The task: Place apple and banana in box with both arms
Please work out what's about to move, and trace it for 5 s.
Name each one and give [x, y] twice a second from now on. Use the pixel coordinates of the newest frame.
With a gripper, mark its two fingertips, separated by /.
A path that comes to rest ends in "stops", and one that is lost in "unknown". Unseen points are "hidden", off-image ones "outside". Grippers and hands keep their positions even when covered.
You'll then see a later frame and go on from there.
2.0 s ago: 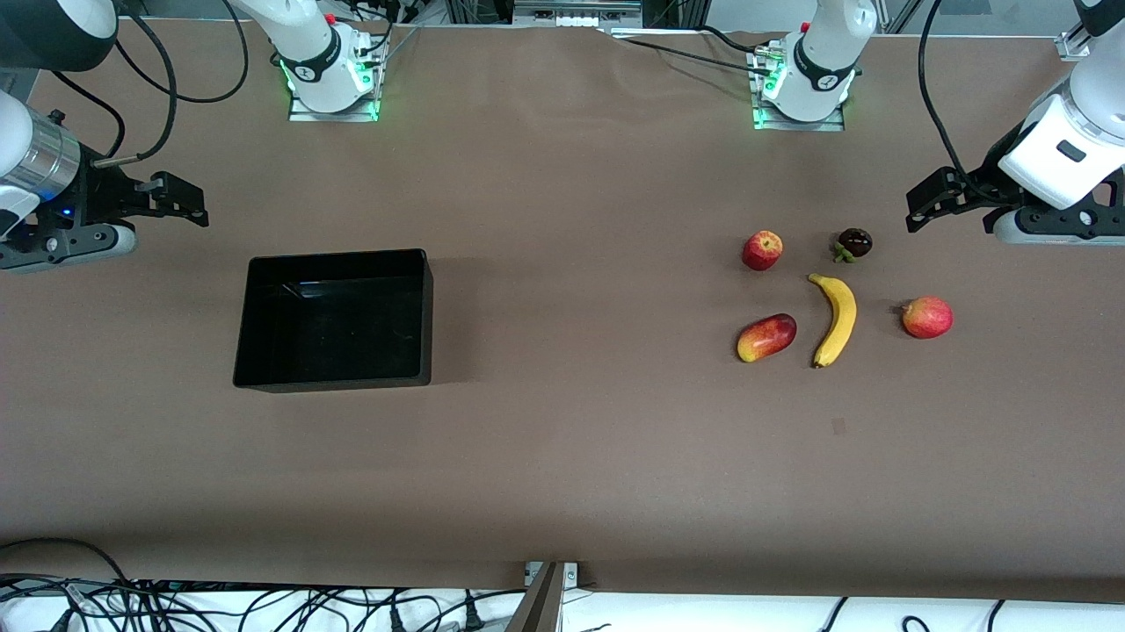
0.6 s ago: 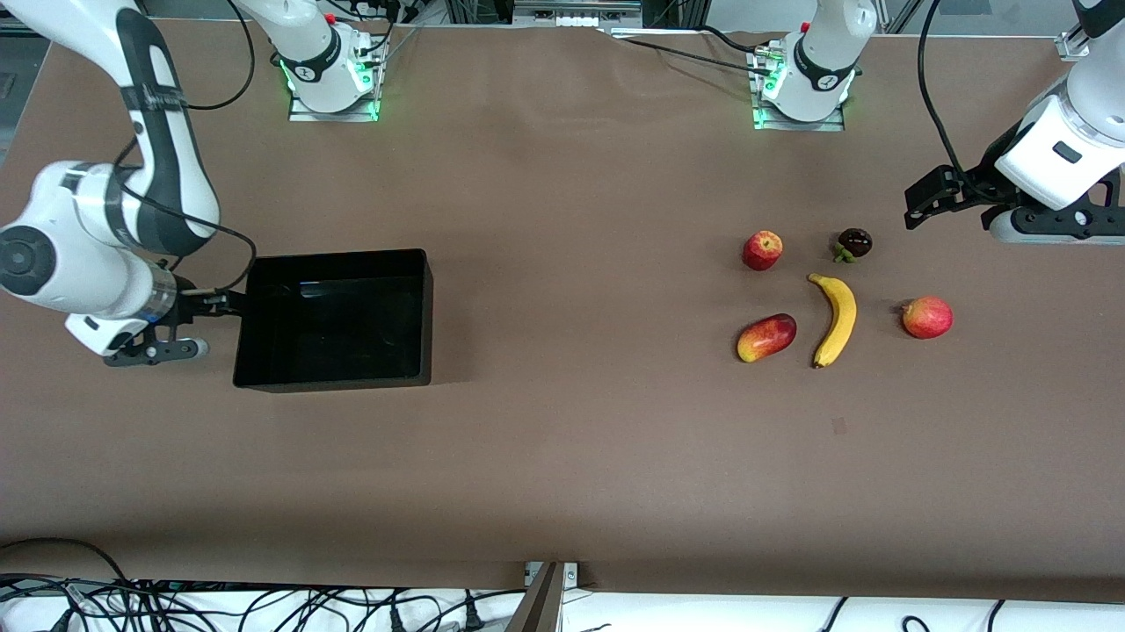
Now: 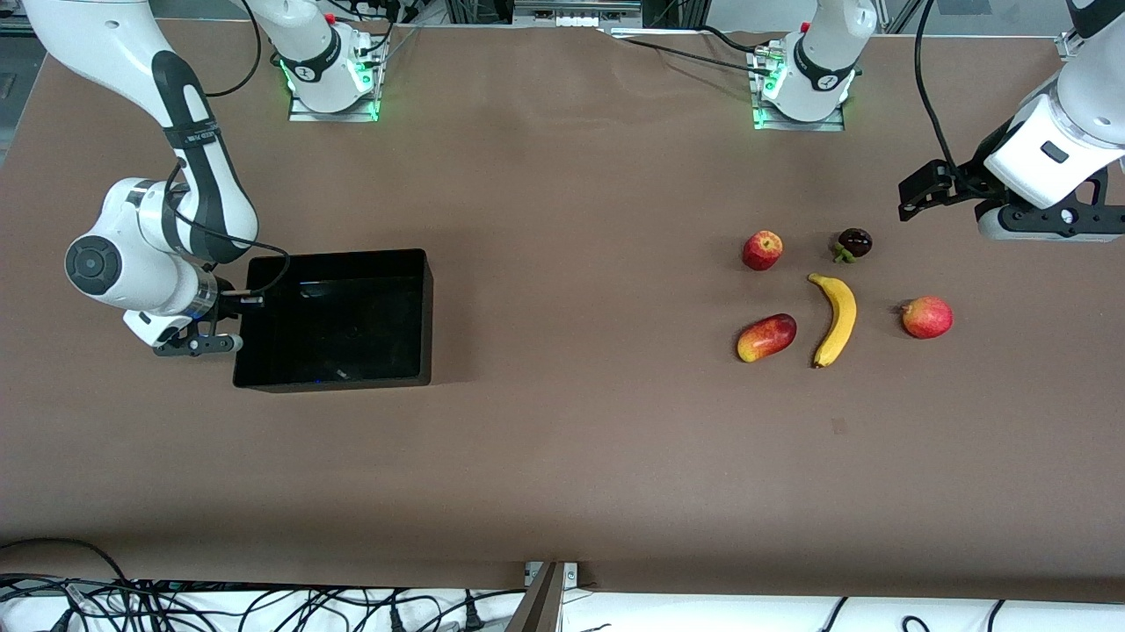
black box: [334, 320] [345, 320] [427, 326] [549, 323] [590, 323] [610, 315] [622, 307] stops
robot's left gripper: [903, 215]/[973, 216] [884, 205]/[952, 208] [813, 235]/[871, 236] [751, 258]/[799, 256] [738, 253]/[782, 253] [744, 245]/[777, 246] [764, 256]/[802, 257] [688, 261]/[725, 266] [646, 267]/[680, 272] [638, 268]/[683, 274] [716, 274]/[772, 279]
robot's right gripper: [234, 313]/[271, 311] [261, 312]/[264, 312] [338, 326]/[340, 326] [462, 312]/[464, 312] [503, 306]/[505, 306] [523, 296]/[526, 296] [533, 291]/[542, 292] [496, 306]/[540, 308] [354, 338]/[412, 341] [202, 277]/[269, 276] [160, 246]/[228, 246]

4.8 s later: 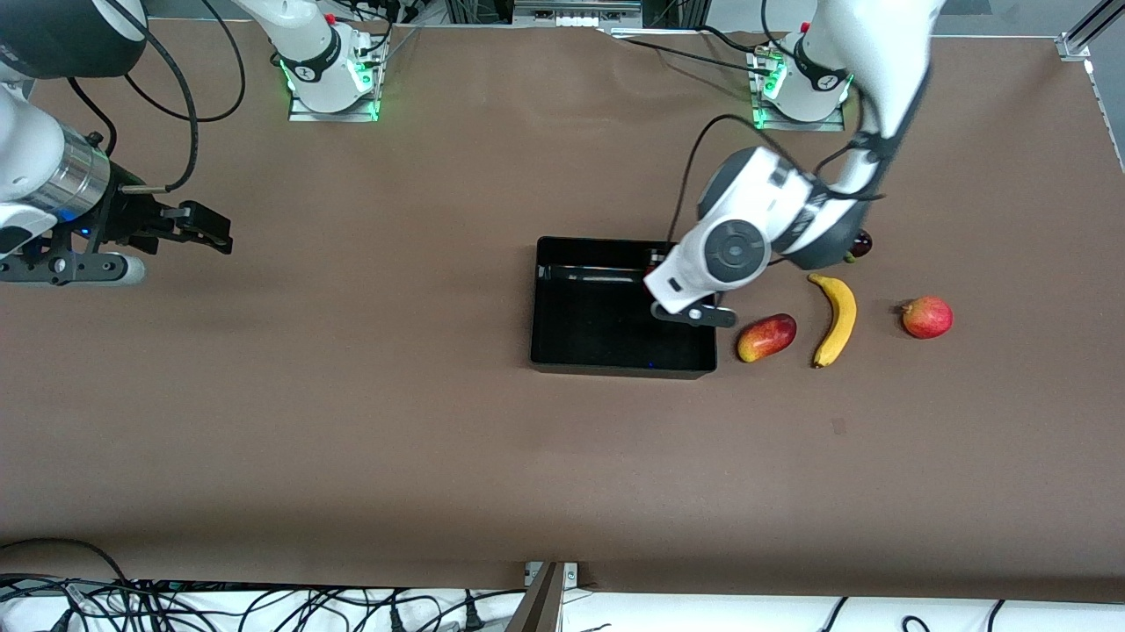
yellow banana: [837, 320] [837, 320] [837, 320] [832, 318] [804, 307] [776, 297] [711, 294] [601, 302] stops
robot's left gripper: [659, 263]/[708, 268] [786, 296]/[842, 309] [822, 340]/[866, 361] [812, 319]/[847, 336] [826, 323]/[841, 330] [832, 312]/[849, 322] [692, 293]/[709, 301] [596, 304]/[613, 309] [592, 304]/[615, 311] [640, 323]/[691, 333] [759, 302]/[820, 307]

